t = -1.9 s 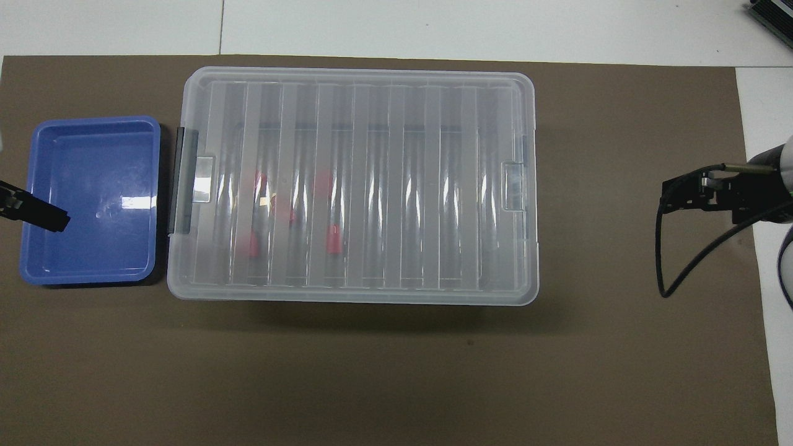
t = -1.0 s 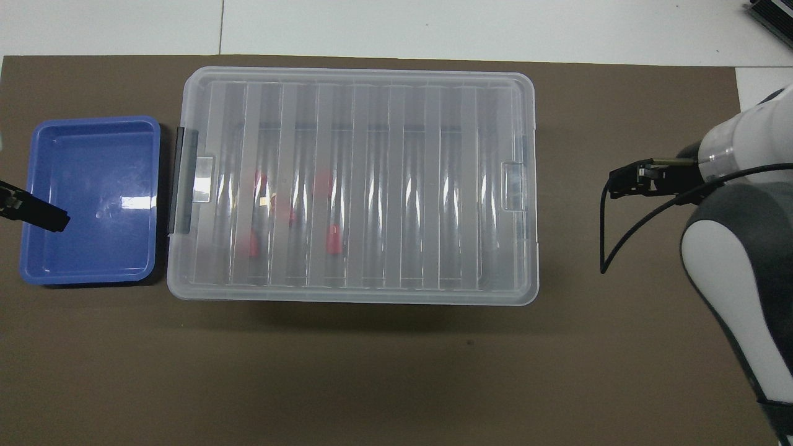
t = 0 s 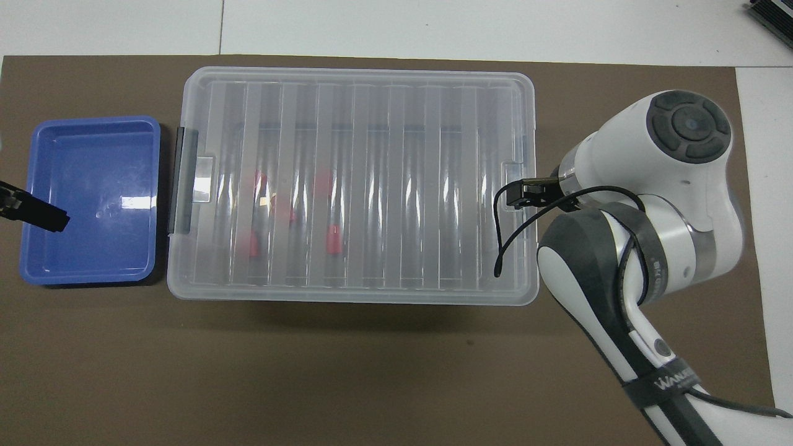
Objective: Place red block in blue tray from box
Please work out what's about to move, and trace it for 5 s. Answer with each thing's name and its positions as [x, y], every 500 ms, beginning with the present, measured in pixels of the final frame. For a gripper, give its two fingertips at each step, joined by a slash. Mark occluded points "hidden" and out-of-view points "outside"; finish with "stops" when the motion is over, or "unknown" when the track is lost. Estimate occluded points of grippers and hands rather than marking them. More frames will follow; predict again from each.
clear ribbed plastic lid: [356, 186] [367, 186] [417, 186] [463, 187] [494, 188] stops
robot's left gripper: [56, 221]/outside [56, 221]/outside [56, 221]/outside [56, 221]/outside [56, 221]/outside [56, 221]/outside [56, 221]/outside [56, 221]/outside [56, 221]/outside [65, 220]/[0, 196] [215, 184]/[147, 194]
robot's right gripper: [572, 204]/[520, 203] [585, 209]/[532, 210] [639, 205]/[586, 212] [681, 201]/[631, 215] [709, 201]/[661, 219] [714, 201]/[666, 220] [717, 200]/[668, 218] [701, 205]/[641, 210] [692, 198]/[627, 189] [721, 208]/[650, 197] [727, 218]/[656, 206]

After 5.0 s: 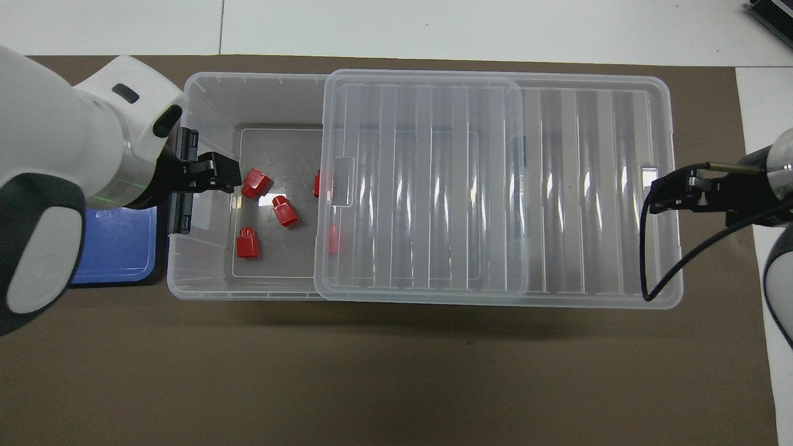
red block: [285, 211] [285, 211] [285, 211] [285, 211] [285, 211] [285, 211] [285, 211] [252, 202] [198, 188] [135, 174] [75, 171]
robot's left gripper: [225, 182]/[158, 195] [248, 165]/[198, 184] [295, 181]/[249, 200] [294, 170]/[252, 188] [296, 181]/[255, 198] [302, 195]/[262, 210] [300, 198]/[266, 211] [286, 207]/[271, 212] [255, 190]/[236, 196] [139, 165]/[117, 166] [76, 159]/[55, 157]
robot's right gripper: [727, 218]/[656, 206] [728, 219]/[657, 206] [730, 219]/[659, 207] [730, 219]/[659, 207] [730, 219]/[659, 207] [731, 219]/[659, 207] [731, 219]/[659, 207] [731, 219]/[659, 207] [731, 219]/[659, 207] [756, 210]/[693, 195] [729, 188]/[725, 186]

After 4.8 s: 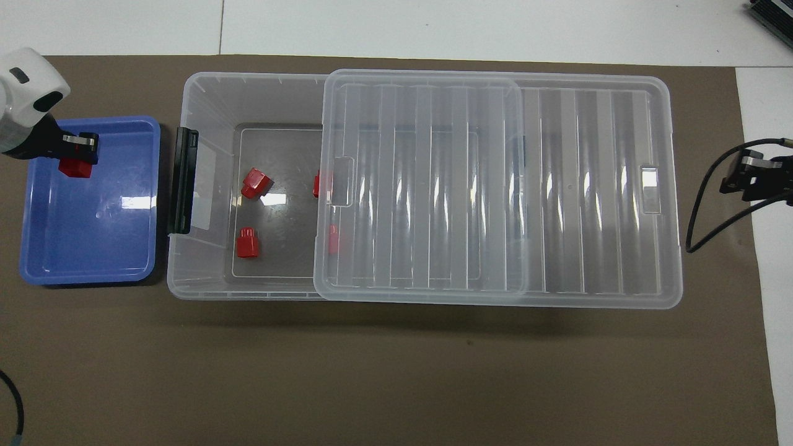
clear ribbed plastic lid: [498, 188] [498, 188] [489, 188] [472, 188] [426, 187] [389, 186] [353, 185] stops
red block: [76, 165] [74, 181] [89, 188] [102, 193] stops
robot's left gripper: [87, 156]/[66, 154] [83, 178]/[65, 175] [106, 190]/[90, 187] [111, 191]/[95, 189] [113, 192]/[93, 188] [94, 181]/[57, 175] [102, 173]/[59, 168] [118, 167]/[59, 160] [102, 179]/[37, 170] [92, 188]/[25, 180] [83, 184]/[13, 174]
robot's right gripper: [747, 193]/[725, 185] [715, 180]/[715, 180] [688, 177]/[688, 177] [653, 180]/[652, 180] [602, 191]/[602, 191] [560, 202]/[559, 202] [535, 210]/[534, 210] [545, 206]/[545, 206] [632, 203]/[605, 201] [721, 208]/[656, 195] [748, 221]/[677, 208]

